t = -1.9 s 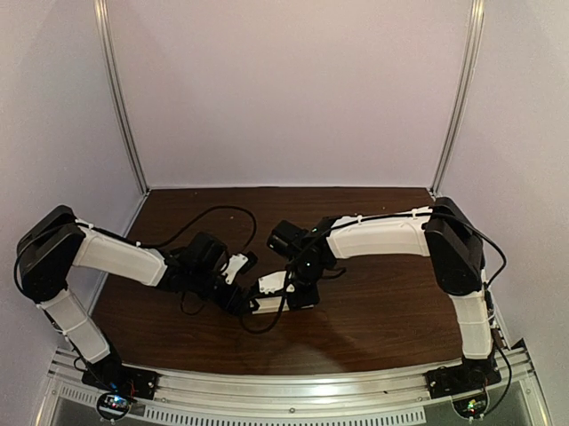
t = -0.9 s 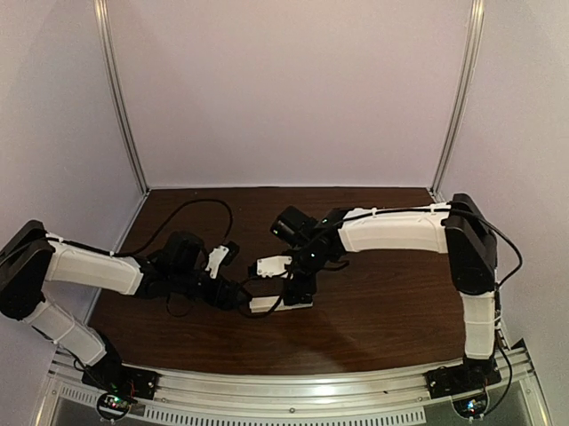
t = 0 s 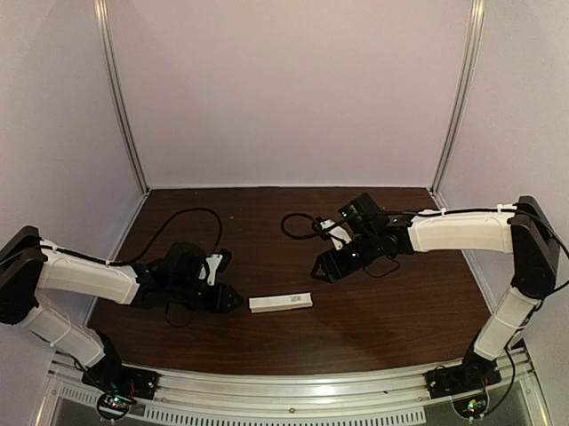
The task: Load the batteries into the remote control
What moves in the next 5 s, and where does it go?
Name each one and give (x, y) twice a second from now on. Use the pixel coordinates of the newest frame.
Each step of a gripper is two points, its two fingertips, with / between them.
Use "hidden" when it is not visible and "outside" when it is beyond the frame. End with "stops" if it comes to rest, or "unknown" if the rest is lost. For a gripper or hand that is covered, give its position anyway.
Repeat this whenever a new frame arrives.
white remote control: (281, 303) (281, 303) (281, 303) (282, 303) (285, 302) (287, 302) (289, 301) (297, 302) stops
left gripper: (242, 303)/(243, 299) (248, 302)/(249, 298) (252, 301)/(253, 297) (254, 302)/(255, 299) (255, 301)/(256, 298) (257, 299)/(258, 296) (259, 296)/(260, 292) (268, 302)/(269, 299) (271, 311)/(272, 307) (274, 313)/(275, 310) (296, 290)/(296, 286)
right gripper: (313, 277)/(311, 273) (307, 288)/(305, 285) (307, 296)/(305, 294) (307, 299)/(305, 296) (309, 300)/(307, 296) (312, 297)/(311, 294) (314, 296)/(312, 293) (315, 295)/(313, 291) (317, 296)/(315, 293) (316, 297)/(314, 294) (348, 256)/(347, 253)

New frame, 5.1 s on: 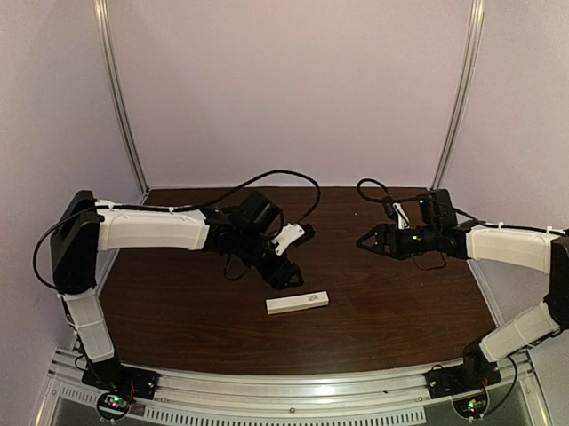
white remote control: (297, 303) (297, 303) (297, 303) (301, 286) (310, 242) (323, 225) (323, 230) (321, 229) (323, 234) (333, 254) (339, 268)
left gripper: (302, 284)/(301, 280) (308, 309)/(305, 294) (307, 309)/(302, 295) (309, 291)/(305, 278) (321, 246)/(314, 232) (334, 228)/(324, 216) (334, 232)/(324, 220) (317, 224)/(309, 209) (278, 210)/(274, 197) (238, 204)/(238, 201) (236, 205)/(236, 201)
right gripper: (357, 245)/(357, 241) (369, 234)/(369, 230) (371, 233)/(372, 230) (371, 230)/(372, 225) (373, 225)/(375, 215) (353, 225)/(354, 209) (344, 217)/(351, 206) (338, 211)/(346, 202) (331, 215)/(339, 207) (327, 235)/(335, 229) (328, 252)/(337, 247)

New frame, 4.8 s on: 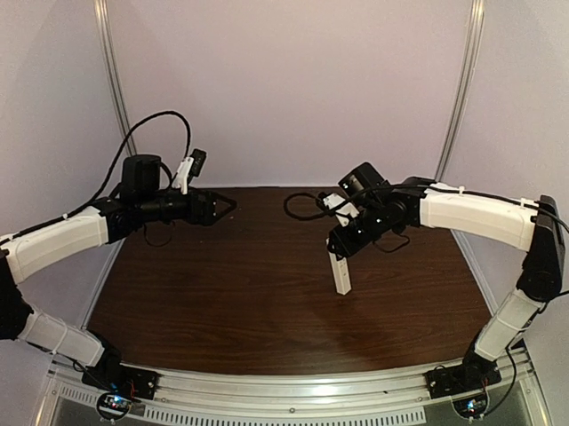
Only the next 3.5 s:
white remote control: (339, 265) (339, 274) (328, 286) (334, 308) stops
left gripper: (236, 206)/(236, 202) (236, 203)/(236, 199) (235, 205)/(235, 201) (235, 211)/(235, 208) (236, 214)/(236, 210) (235, 193)/(235, 190) (235, 222)/(235, 219) (232, 248)/(232, 244)
right gripper: (328, 248)/(337, 244) (326, 258)/(336, 253) (308, 271)/(318, 266) (309, 300)/(319, 293) (302, 309)/(324, 295) (311, 260)/(331, 259) (359, 247)/(364, 246) (373, 254)/(373, 250)

